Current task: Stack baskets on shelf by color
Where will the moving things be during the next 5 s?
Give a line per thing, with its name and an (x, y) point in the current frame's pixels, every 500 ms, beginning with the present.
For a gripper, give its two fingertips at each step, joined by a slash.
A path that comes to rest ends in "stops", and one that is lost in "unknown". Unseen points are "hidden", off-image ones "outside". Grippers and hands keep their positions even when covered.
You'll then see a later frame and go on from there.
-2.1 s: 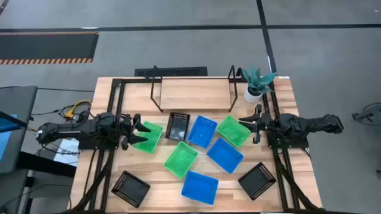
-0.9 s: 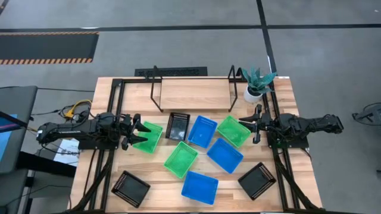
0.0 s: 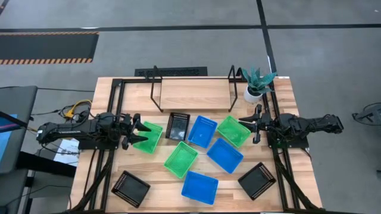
robot's left gripper: (151, 131)/(148, 138) (152, 126)/(151, 128) (150, 118)/(151, 119) (149, 115)/(150, 115) (147, 109)/(145, 109) (132, 93)/(126, 93) (139, 94)/(135, 96) (144, 96)/(142, 99) (144, 97)/(143, 100) (150, 100)/(151, 103) (153, 95)/(154, 99)
robot's right gripper: (238, 122)/(239, 119) (238, 122)/(239, 119) (239, 122)/(239, 119) (239, 120)/(239, 119) (242, 115)/(241, 114) (264, 96)/(261, 91) (241, 100)/(245, 95) (243, 113)/(249, 109) (245, 127)/(252, 122) stops

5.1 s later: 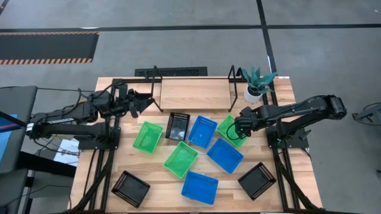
green plastic basket: (234, 131) (234, 131) (234, 130) (234, 129) (233, 127) (214, 109) (194, 91) (185, 86) (180, 90) stops
robot's right gripper: (245, 128)/(253, 122) (244, 124)/(251, 119) (243, 128)/(250, 123) (244, 129)/(249, 125) (244, 128)/(245, 127) (224, 113)/(224, 113) (201, 93)/(202, 93) (191, 93)/(192, 93) (186, 96)/(189, 95) (184, 89)/(190, 88) (198, 88)/(203, 87)

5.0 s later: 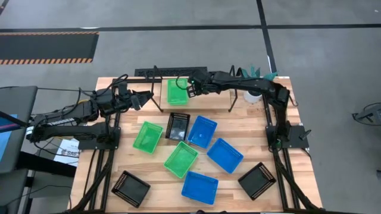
robot's left gripper: (150, 92)/(153, 94) (150, 92)/(153, 93) (138, 88)/(146, 89) (139, 91)/(144, 91) (150, 90)/(151, 90) (156, 91)/(156, 91) (156, 92)/(156, 92) (156, 92)/(156, 92) (150, 104)/(150, 104) (142, 121)/(144, 122) (138, 124)/(145, 127)
robot's right gripper: (198, 89)/(203, 88) (186, 91)/(190, 90) (181, 86)/(184, 85) (190, 90)/(193, 89) (192, 88)/(196, 87) (192, 89)/(195, 88) (187, 92)/(191, 91) (184, 88)/(187, 87) (191, 83)/(194, 82) (197, 102)/(203, 98) (203, 114)/(210, 108)

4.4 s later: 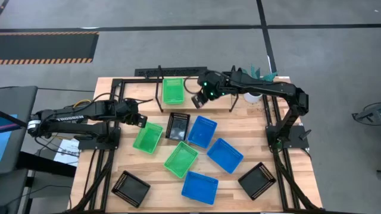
green plastic basket: (148, 137) (148, 137) (148, 137) (149, 138) (151, 138) (153, 139) (153, 139) (153, 135) (157, 117) (160, 96) (161, 90)
robot's left gripper: (142, 120)/(143, 121) (137, 123)/(144, 127) (139, 127)/(147, 132) (139, 135)/(146, 139) (144, 138)/(144, 138) (146, 137)/(146, 137) (146, 138)/(146, 138) (145, 134)/(145, 134) (152, 107)/(152, 107) (152, 93)/(152, 93) (152, 87)/(152, 87)
robot's right gripper: (197, 99)/(202, 96) (203, 113)/(210, 106) (206, 120)/(213, 113) (208, 124)/(215, 116) (208, 123)/(215, 116) (203, 120)/(210, 112) (200, 115)/(207, 109) (198, 106)/(205, 101) (191, 101)/(198, 95) (176, 100)/(182, 93) (174, 93)/(182, 87)

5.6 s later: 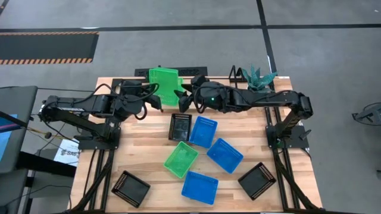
green plastic basket: (164, 87) (168, 89) (171, 90) (174, 91) (176, 92) (175, 89) (174, 86) (174, 86) (174, 88) stops
robot's left gripper: (154, 85)/(154, 85) (157, 88)/(157, 88) (161, 91)/(161, 91) (162, 92)/(162, 92) (156, 91)/(164, 97) (139, 80)/(147, 84) (137, 80)/(145, 83) (136, 79)/(144, 82) (136, 78)/(144, 82) (136, 78)/(144, 82) (138, 84)/(146, 88)
robot's right gripper: (175, 90)/(182, 84) (177, 89)/(184, 84) (180, 88)/(184, 85) (183, 86)/(183, 86) (187, 79)/(187, 79) (184, 80)/(184, 80) (181, 84)/(181, 84) (180, 84)/(181, 84) (179, 84)/(182, 84) (180, 81)/(184, 81) (192, 84)/(197, 83)

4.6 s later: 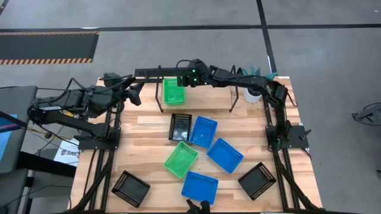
green plastic basket: (181, 159) (181, 159) (181, 159) (181, 159) (181, 159) (181, 159) (181, 160) (181, 160) (181, 161) (180, 164) (177, 148)
blue plastic basket: (200, 188) (200, 188) (200, 188) (200, 188) (200, 188) (200, 188) (200, 188) (200, 188) (201, 188) (207, 189) (216, 191)
robot's left gripper: (136, 79)/(144, 82) (139, 87)/(146, 90) (141, 93)/(147, 98) (142, 98)/(147, 103) (141, 99)/(147, 103) (141, 101)/(147, 105) (141, 102)/(147, 107) (141, 102)/(147, 107) (141, 103)/(147, 107) (141, 101)/(147, 105) (140, 100)/(146, 104)
robot's right gripper: (180, 81)/(184, 80) (200, 93)/(205, 91) (216, 138)/(222, 131) (200, 146)/(207, 139) (197, 154)/(204, 147) (195, 148)/(204, 146) (192, 147)/(202, 148) (188, 157)/(197, 159) (189, 158)/(197, 159) (187, 158)/(187, 158) (184, 133)/(184, 132)

